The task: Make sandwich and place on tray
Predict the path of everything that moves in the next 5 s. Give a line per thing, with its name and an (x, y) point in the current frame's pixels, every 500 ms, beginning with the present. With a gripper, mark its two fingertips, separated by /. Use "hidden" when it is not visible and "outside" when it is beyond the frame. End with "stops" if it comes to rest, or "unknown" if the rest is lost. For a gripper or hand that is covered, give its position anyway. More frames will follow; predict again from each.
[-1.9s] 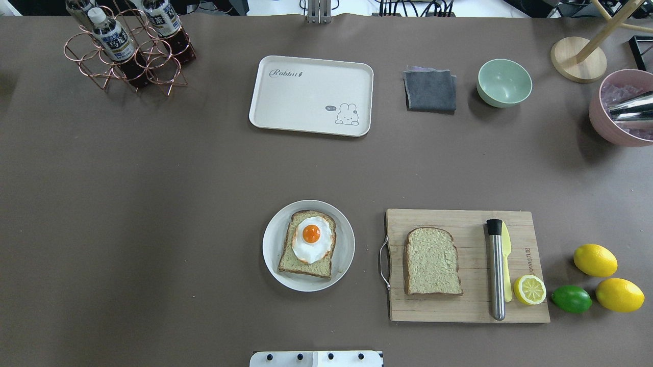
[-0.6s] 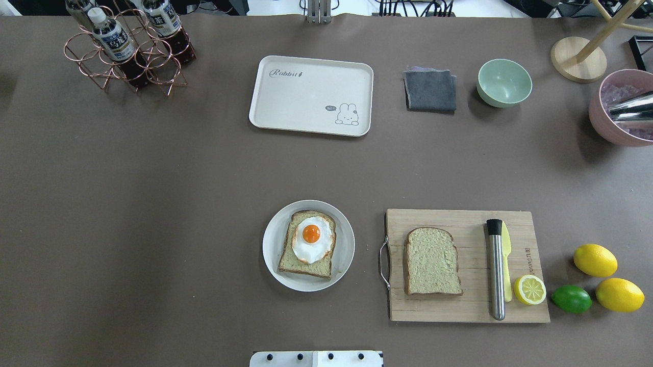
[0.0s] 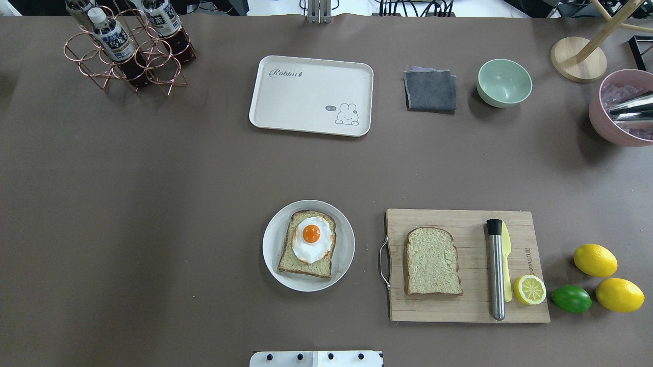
robot's right gripper: outside outside outside outside outside (585, 186)/(619, 185) (501, 210)/(537, 214) (453, 234)/(490, 238) (440, 248)/(473, 252) (439, 257)/(466, 259) (439, 259)/(464, 262)

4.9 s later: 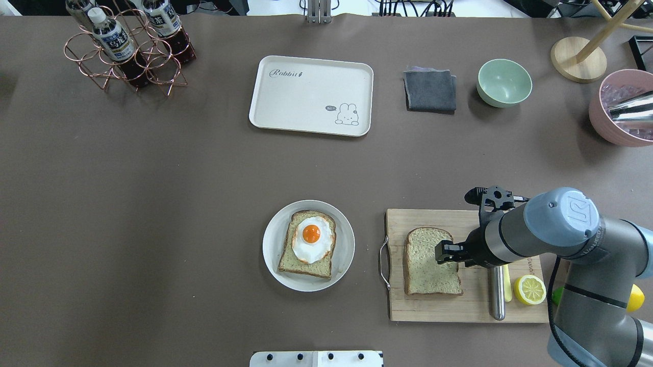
plain bread slice: (433, 262) (431, 262) (421, 259) (409, 255) (362, 239) (322, 231) (305, 235) stops
robot's right gripper: (439, 259)/(464, 261) (440, 260)/(463, 263) (445, 262)/(451, 262) (426, 256)/(430, 256) (384, 241)/(386, 242) (343, 233)/(345, 233) (322, 234)/(324, 234) (320, 239)/(322, 239) (322, 240)/(324, 240) (323, 240)/(327, 241) (313, 237)/(341, 243)

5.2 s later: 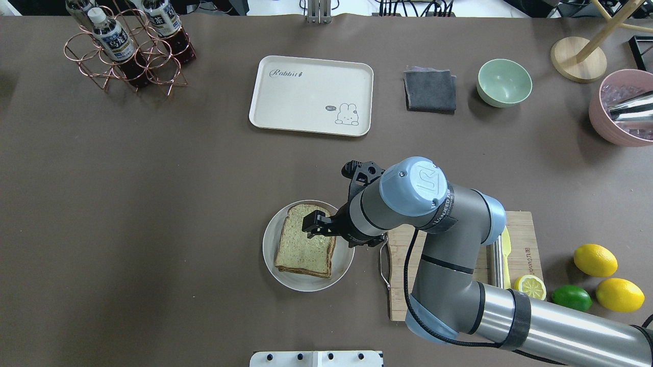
robot's left gripper: outside outside outside (48, 153)/(91, 150) (139, 188)/(183, 188) (201, 209)/(239, 214) (224, 214)/(255, 219) (243, 228)/(266, 231) (251, 238)/(269, 240) (261, 238)/(278, 240) (266, 240)/(275, 241)
robot's right gripper: (313, 234)/(347, 241) (349, 213)/(386, 224) (404, 193)/(442, 203) (477, 182)/(515, 186) (573, 178)/(612, 177) (637, 187)/outside outside stops

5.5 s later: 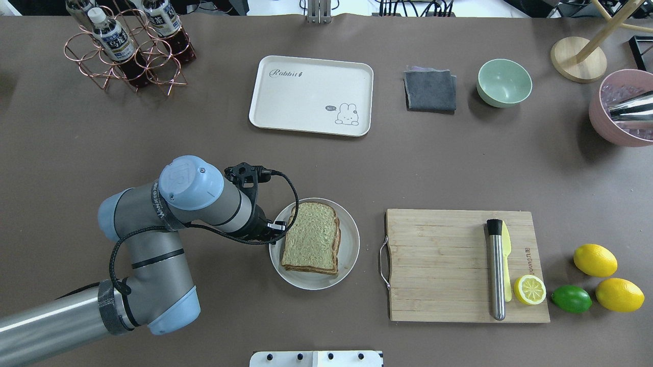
plain bread slice: (310, 236) (314, 214) (318, 191) (308, 140) (299, 92) (304, 74) (303, 72) (309, 77) (312, 79) stops
round white plate: (314, 244) (317, 221) (319, 199) (308, 148) (298, 99) (303, 81) (302, 79) (308, 83) (311, 86) stops
bread slice with egg topping: (312, 242) (316, 219) (319, 196) (308, 146) (299, 99) (304, 81) (303, 79) (309, 83) (312, 86) (317, 87) (317, 87)
robot's left gripper: (273, 241)/(274, 241) (279, 229)/(280, 229) (277, 202)/(278, 202) (265, 149)/(266, 149) (258, 98)/(259, 98) (264, 81)/(265, 80) (265, 79)/(266, 79) (270, 83)/(271, 83) (274, 86)/(275, 86) (270, 85)/(278, 84) (253, 82)/(272, 80)
robot's right gripper: outside outside outside outside (652, 188)/outside (643, 184)/outside (638, 179)/outside (636, 178)/outside (631, 178)/outside (628, 178)/outside (625, 175)/outside

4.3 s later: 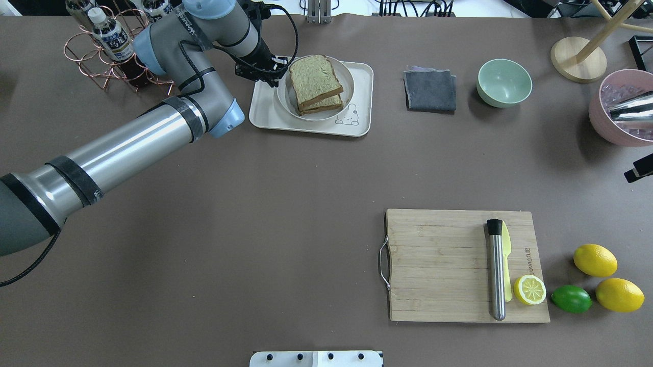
robot's left gripper: (274, 85)/(276, 85) (262, 83)/(281, 81) (221, 84)/(241, 82) (112, 80)/(137, 83) outside/(7, 107) outside outside outside outside outside outside
robot's right gripper: (629, 178)/outside (627, 177)/outside (623, 172)/outside (626, 170)/outside (641, 172)/outside outside outside outside outside stops

